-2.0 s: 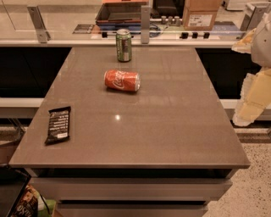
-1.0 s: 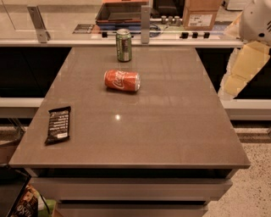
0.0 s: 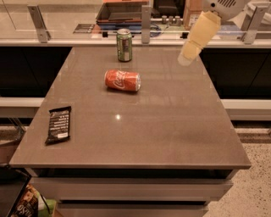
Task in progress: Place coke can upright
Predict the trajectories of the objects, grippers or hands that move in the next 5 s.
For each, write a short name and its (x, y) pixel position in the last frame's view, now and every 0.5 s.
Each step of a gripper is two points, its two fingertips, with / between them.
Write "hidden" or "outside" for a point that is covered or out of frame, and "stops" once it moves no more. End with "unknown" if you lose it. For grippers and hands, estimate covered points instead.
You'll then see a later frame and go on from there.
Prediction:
robot gripper: (183, 63)/(186, 57) (164, 59)/(167, 53) (148, 58)/(153, 52) (143, 60)/(148, 53) (137, 64)/(142, 57) (129, 69)/(134, 61) (121, 75)/(127, 65) (116, 80)/(122, 69) (112, 86)/(118, 73) (109, 90)/(116, 75) (111, 92)/(118, 76)

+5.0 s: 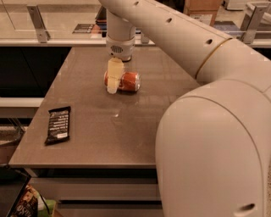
red Coca-Cola can: (122, 81) (122, 81) (122, 81) (122, 81) (121, 80) (120, 79) (120, 77) (124, 72) (125, 67) (124, 64) (122, 60)
robot gripper: (111, 92)/(118, 76) (115, 93)/(121, 77) (117, 92)/(122, 78) (119, 89)/(122, 78) (119, 87)/(122, 78) (118, 87)/(121, 77) (119, 84)/(122, 75) (122, 79)/(124, 70) (123, 75)/(125, 66) (121, 72)/(123, 62) (120, 69)/(121, 59)

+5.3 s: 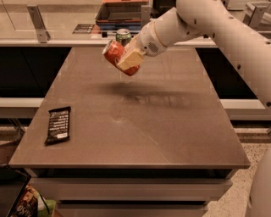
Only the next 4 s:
red Coca-Cola can: (121, 58) (119, 62) (117, 63) (116, 64) (115, 66) (115, 68) stops
robot gripper: (119, 67)/(120, 57) (116, 69)/(118, 59) (114, 70)/(117, 59) (113, 72)/(115, 60) (112, 73)/(115, 61) (111, 74)/(115, 63) stops

